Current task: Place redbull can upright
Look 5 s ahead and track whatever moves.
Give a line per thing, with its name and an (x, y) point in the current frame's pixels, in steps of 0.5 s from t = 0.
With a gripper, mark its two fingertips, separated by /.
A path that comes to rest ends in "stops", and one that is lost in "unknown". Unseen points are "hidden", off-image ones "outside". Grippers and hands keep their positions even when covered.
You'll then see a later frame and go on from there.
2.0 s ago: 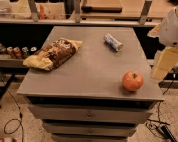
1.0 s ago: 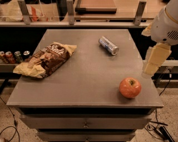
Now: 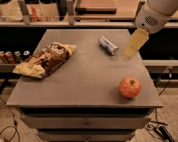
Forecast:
robot gripper with yellow fingers: (125, 59)/(133, 27) (120, 58)/(132, 27) (108, 55)/(125, 28) (98, 48)/(123, 29) (94, 46)/(123, 30) (95, 46)/(125, 31) (97, 46)/(127, 32) (96, 47)/(123, 33) (94, 48)/(119, 34) (93, 50)/(118, 35) (95, 49)/(116, 37)

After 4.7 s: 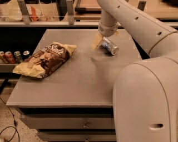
silver and blue Red Bull can: (108, 45) (108, 46) (108, 46) (109, 45) (110, 43) (110, 38) (108, 35) (105, 34) (101, 33) stops
robot gripper with yellow fingers: (93, 50)/(118, 35) (96, 49)/(115, 37) (99, 48)/(113, 39) (102, 47)/(111, 40) (103, 44)/(113, 37) (102, 39)/(110, 33) (100, 36)/(106, 31) (98, 34)/(101, 28) (95, 32)/(97, 27) (95, 33)/(97, 26) (95, 33)/(98, 25)

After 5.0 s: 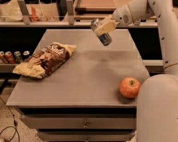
silver and blue Red Bull can: (101, 32) (101, 32) (104, 34) (107, 36) (107, 37) (110, 38) (113, 39) (116, 39) stops
robot gripper with yellow fingers: (95, 33)/(98, 25) (96, 33)/(98, 26) (99, 34)/(101, 27) (102, 36)/(103, 29) (103, 37)/(103, 31) (106, 37)/(107, 31) (110, 37)/(111, 32) (113, 38)/(113, 32) (114, 38)/(115, 33) (114, 39)/(115, 33) (114, 40)/(115, 33)

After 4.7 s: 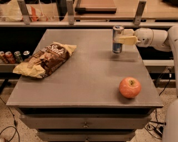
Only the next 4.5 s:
silver and blue Red Bull can: (118, 39) (116, 40) (115, 40) (113, 41) (111, 43) (110, 44) (109, 44) stops
robot gripper with yellow fingers: (115, 40)/(116, 33) (113, 40)/(114, 33) (112, 41)/(113, 33) (110, 42)/(111, 34) (108, 43)/(110, 35) (108, 45)/(109, 35) (111, 49)/(110, 34) (114, 53)/(110, 33) (116, 54)/(111, 32) (117, 55)/(112, 32)

